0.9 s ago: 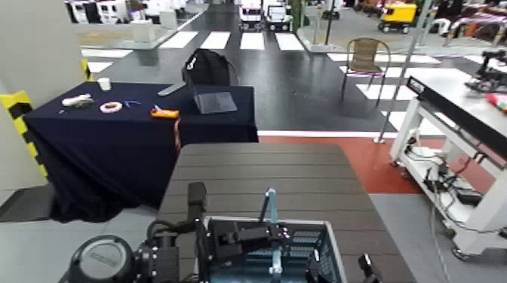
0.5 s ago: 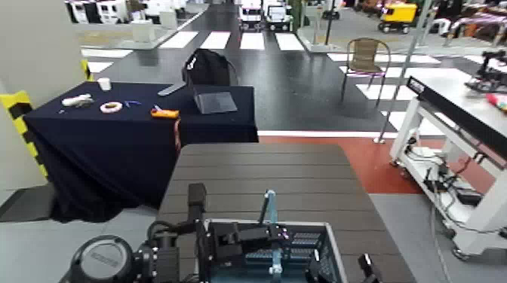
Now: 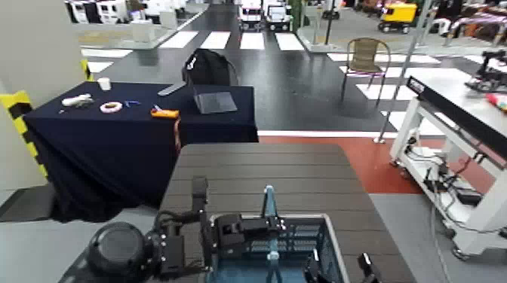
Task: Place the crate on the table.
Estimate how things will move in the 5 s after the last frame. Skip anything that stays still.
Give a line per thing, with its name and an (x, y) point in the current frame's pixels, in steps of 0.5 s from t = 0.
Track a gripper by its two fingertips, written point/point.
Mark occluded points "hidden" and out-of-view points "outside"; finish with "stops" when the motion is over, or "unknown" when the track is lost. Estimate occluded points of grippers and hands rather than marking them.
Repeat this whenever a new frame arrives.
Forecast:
blue plastic crate with handle: (272, 262) (279, 244) (280, 233) (278, 227) stops
robot's left gripper: (287, 224)/(287, 223) (294, 207)/(294, 206) (295, 193)/(295, 193) (292, 189)/(293, 188) (291, 187)/(291, 187) (291, 188)/(292, 187) (288, 189)/(290, 187) (279, 195)/(289, 185) (264, 195)/(278, 184) (231, 180)/(253, 172) (196, 176)/(227, 173)

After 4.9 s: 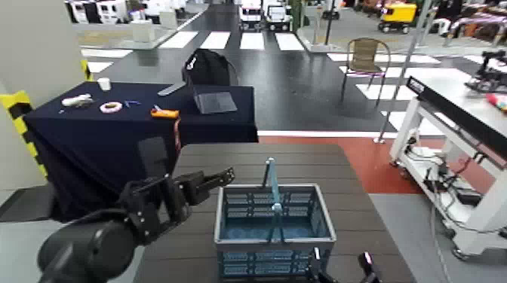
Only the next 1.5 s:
robot's left gripper: (203, 175)/(232, 171) (172, 181)/(210, 181) (153, 203)/(197, 203) (134, 231)/(185, 230)

